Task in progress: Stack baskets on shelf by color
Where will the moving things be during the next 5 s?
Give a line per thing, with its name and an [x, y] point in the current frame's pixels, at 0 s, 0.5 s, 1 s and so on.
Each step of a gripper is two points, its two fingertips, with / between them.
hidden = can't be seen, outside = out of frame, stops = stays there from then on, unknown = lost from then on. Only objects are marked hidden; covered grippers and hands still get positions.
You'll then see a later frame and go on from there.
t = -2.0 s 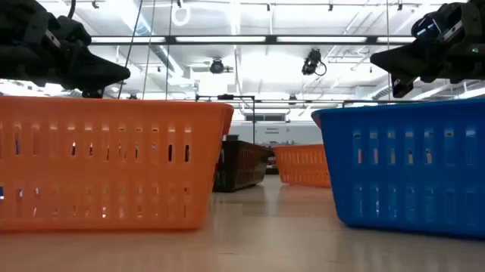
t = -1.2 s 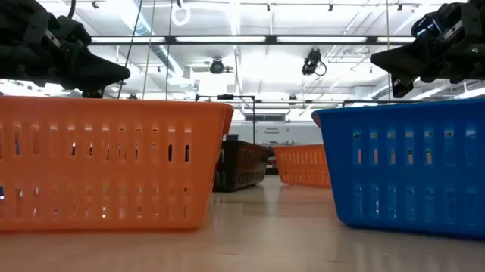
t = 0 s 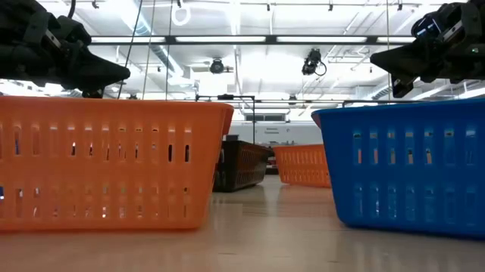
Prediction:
robot's left gripper: [131, 76]/[130, 75] [131, 76]/[130, 75] [131, 76]/[130, 74] [127, 63]/[126, 61] [140, 32]/[137, 20] [155, 34]/[156, 24] [154, 42]/[155, 32] [152, 51]/[153, 40] [151, 55]/[151, 44] stops
robot's right gripper: [368, 61]/[368, 61] [368, 60]/[368, 61] [368, 60]/[368, 61] [368, 60]/[368, 61] [367, 42]/[367, 43] [347, 31]/[346, 41] [296, 72]/[300, 82] [308, 136]/[316, 140] [303, 137]/[313, 140] [296, 144]/[308, 148] [295, 150]/[299, 150]

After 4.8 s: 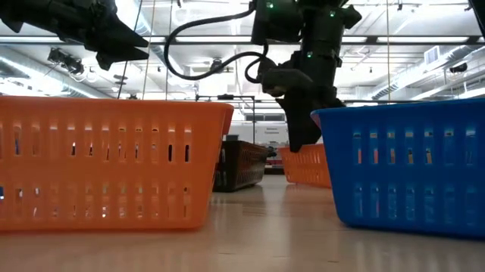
orange plastic basket: [328, 165] [320, 165] [322, 131] [325, 97] [330, 87] [349, 89] [423, 78] [447, 111] [443, 136] stops
black plastic basket: [220, 165] [220, 165] [213, 165] [206, 165] stops
robot's left gripper: [150, 57]/[150, 46] [150, 57]/[149, 46] [150, 57]/[149, 46] [149, 58]/[149, 47] [149, 58]/[149, 48] [149, 59]/[148, 49] [148, 61]/[147, 51] [146, 63]/[145, 52] [142, 56]/[137, 42] [145, 51]/[140, 38] [142, 56]/[138, 43]
robot's right gripper: [295, 149]/[304, 151] [297, 148]/[298, 148] [291, 75]/[292, 75] [315, 46]/[316, 47] [311, 56]/[311, 56] [336, 54]/[336, 54] [416, 40]/[416, 41] [460, 57]/[460, 58] [432, 74]/[427, 76] [401, 82]/[394, 81] [355, 24]/[356, 30]

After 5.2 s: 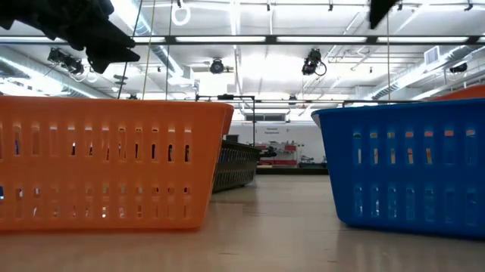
orange plastic basket: [443, 136] [443, 136] [443, 136] [443, 136] [443, 137] [438, 141] [434, 144] [429, 148] [424, 152] [419, 155] [416, 155]
robot's left gripper: [140, 60]/[136, 48] [137, 66]/[134, 53] [133, 73]/[130, 61] [132, 75]/[129, 62] [129, 71]/[125, 58] [128, 70]/[123, 57] [128, 71]/[124, 58] [128, 71]/[124, 58] [128, 71]/[124, 58] [126, 86]/[124, 73] [126, 86]/[124, 73]
robot's right gripper: [377, 23]/[377, 30] [423, 69]/[416, 73] [461, 73]/[449, 82] [472, 91]/[457, 96] [431, 96]/[424, 97] [433, 117]/[425, 117] [439, 136]/[432, 134] [419, 129]/[419, 129] [403, 132]/[402, 132] [391, 137]/[390, 136] [388, 139]/[386, 137]

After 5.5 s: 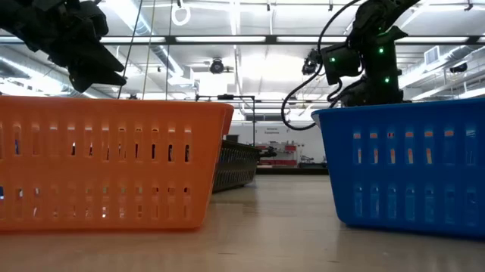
robot's left gripper: [127, 83]/[125, 71] [127, 83]/[125, 71] [126, 80]/[123, 66] [126, 80]/[124, 66] [126, 80]/[124, 66] [127, 80]/[125, 67] [135, 104]/[137, 96] [164, 95]/[156, 85] [171, 97]/[157, 93] [195, 111]/[198, 103] [167, 137]/[175, 131]
robot's right gripper: [390, 135]/[385, 130] [379, 112]/[376, 110] [377, 108]/[374, 109] [400, 136]/[395, 136] [414, 138]/[408, 135] [410, 131]/[406, 130] [276, 58]/[277, 64] [256, 56]/[260, 61] [258, 62]/[262, 66] [285, 73]/[290, 77] [291, 71]/[295, 74]

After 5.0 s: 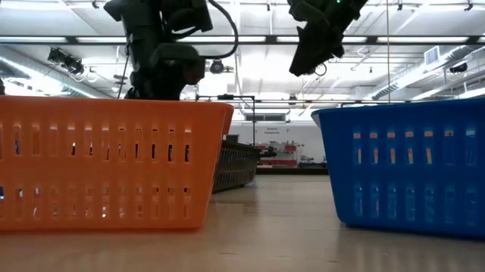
black plastic basket: [203, 165] [201, 165] [207, 166] [209, 164] [225, 164] [253, 165] [281, 166] [293, 166] stops
robot's left gripper: [167, 137]/[175, 131] [170, 149]/[181, 144] [192, 166]/[198, 164] [212, 160]/[212, 160] [257, 130]/[257, 129] [291, 127]/[292, 127] [294, 106]/[298, 103] [243, 124]/[235, 122] [278, 134]/[273, 138] [264, 149]/[258, 153] [273, 166]/[273, 166]
robot's right gripper: [291, 71]/[295, 74] [282, 68]/[287, 70] [282, 67]/[287, 69] [306, 63]/[311, 65] [310, 57]/[316, 61] [327, 60]/[334, 64] [348, 60]/[354, 63] stops

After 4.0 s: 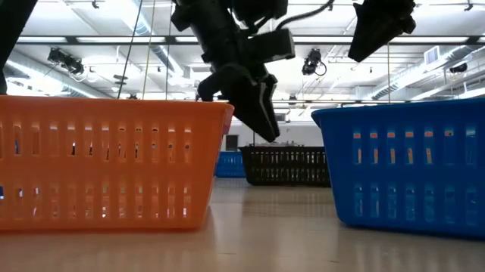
black plastic basket: [293, 166] [293, 166] [294, 166] [341, 111] [369, 72] [379, 77] [390, 83] [390, 90] [387, 94] [388, 93] [391, 93]
robot's left gripper: [278, 134]/[273, 138] [264, 149]/[258, 153] [273, 166]/[273, 166] [320, 117]/[320, 117] [352, 82]/[352, 82] [362, 91]/[363, 91] [375, 95]/[376, 95] [376, 105]/[377, 105] stops
robot's right gripper: [351, 58]/[356, 61] [349, 57]/[355, 60] [349, 57]/[355, 60] [347, 56]/[354, 60] [326, 47]/[332, 52] [385, 45]/[388, 51] [397, 36]/[400, 44] [417, 48]/[408, 57] [417, 67]/[408, 73] [405, 62]/[397, 66] [404, 61]/[397, 65]

